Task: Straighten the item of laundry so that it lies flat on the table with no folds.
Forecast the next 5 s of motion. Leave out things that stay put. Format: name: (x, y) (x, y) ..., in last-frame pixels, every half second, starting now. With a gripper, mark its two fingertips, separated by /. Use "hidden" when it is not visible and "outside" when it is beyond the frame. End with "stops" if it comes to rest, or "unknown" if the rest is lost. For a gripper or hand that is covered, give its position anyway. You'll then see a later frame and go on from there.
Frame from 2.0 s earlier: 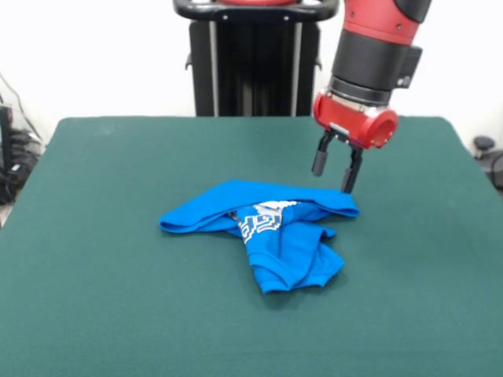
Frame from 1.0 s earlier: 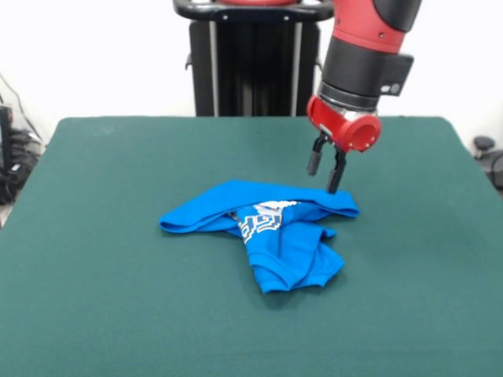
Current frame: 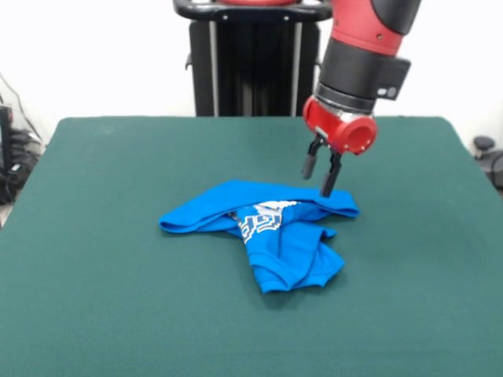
gripper: (321, 191)/(308, 177) (310, 198)/(297, 184) (300, 203)/(287, 190) (310, 203)/(296, 190) (329, 202)/(315, 190) (328, 204)/(314, 191) (317, 216)/(305, 203) (323, 220)/(312, 206) (347, 209)/(336, 196) (346, 204)/(336, 190) (302, 205)/(296, 191)

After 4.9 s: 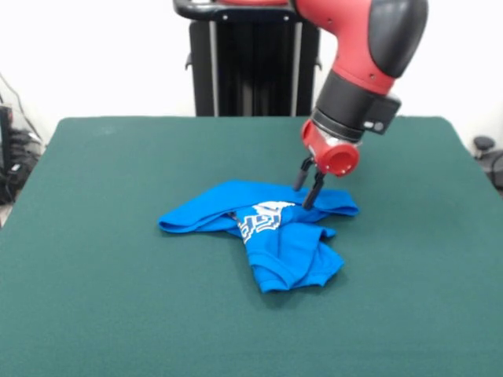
gripper: (298, 206)/(291, 191) (302, 210)/(292, 196) (303, 210)/(293, 197) (305, 210)/(294, 197) (308, 210)/(296, 196) (309, 210)/(297, 196) (309, 210)/(296, 196) (309, 210)/(297, 196) (317, 212)/(305, 199) (330, 212)/(318, 199) (338, 212)/(325, 199)

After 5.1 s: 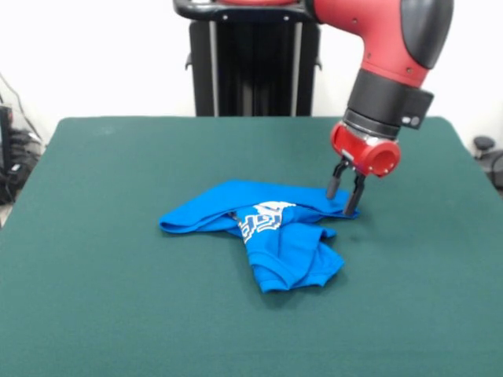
gripper: (339, 213)/(326, 200) (345, 215)/(332, 202) (357, 217)/(344, 204) (357, 218)/(344, 205) (350, 218)/(337, 205) (344, 218)/(331, 205) (345, 211)/(339, 206) (335, 207)/(335, 207) (332, 206)/(332, 206) (328, 190)/(328, 190) (325, 130)/(325, 130)

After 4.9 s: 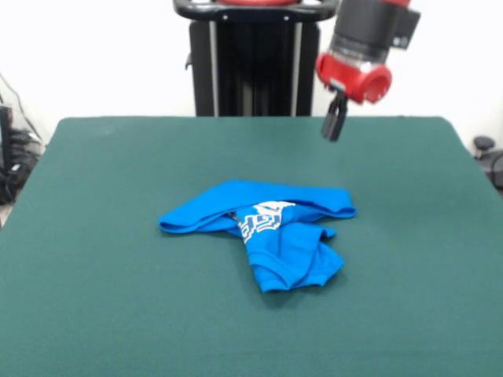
gripper: (325, 142)/(325, 142) (308, 119)/(308, 119) (301, 131)/(282, 122) (304, 139)/(286, 130) (314, 143)/(296, 133) (314, 143)/(298, 133) (320, 145)/(307, 136) (331, 146)/(318, 137) (330, 147)/(318, 138) (324, 156)/(313, 146) (316, 164)/(306, 153)

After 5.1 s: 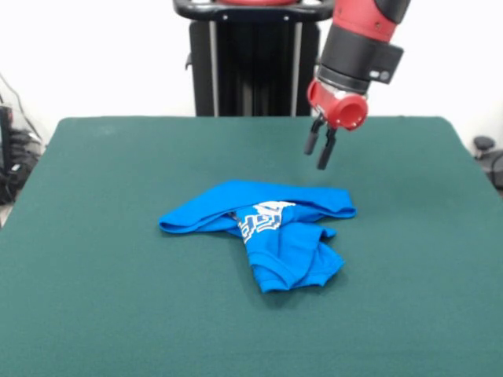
gripper: (314, 165)/(305, 154) (318, 170)/(309, 159) (335, 170)/(326, 160) (326, 176)/(318, 165) (310, 178)/(303, 167) (317, 184)/(309, 173) (326, 193)/(317, 180) (328, 198)/(319, 186) (324, 194)/(315, 182) (324, 193)/(315, 181) (333, 197)/(323, 184)

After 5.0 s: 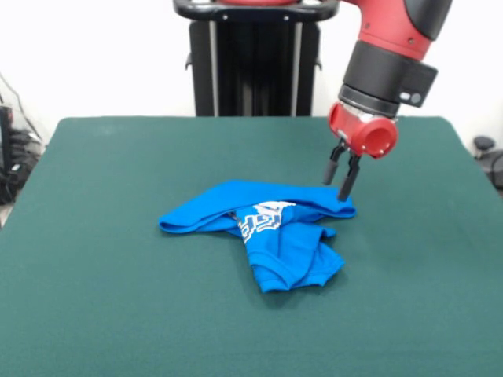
gripper: (333, 196)/(323, 184) (331, 204)/(320, 191) (311, 206)/(303, 193) (311, 207)/(303, 193) (329, 209)/(318, 195) (342, 210)/(330, 197) (337, 211)/(326, 197) (335, 213)/(323, 199) (329, 213)/(318, 200) (318, 219)/(309, 204) (317, 223)/(308, 208)

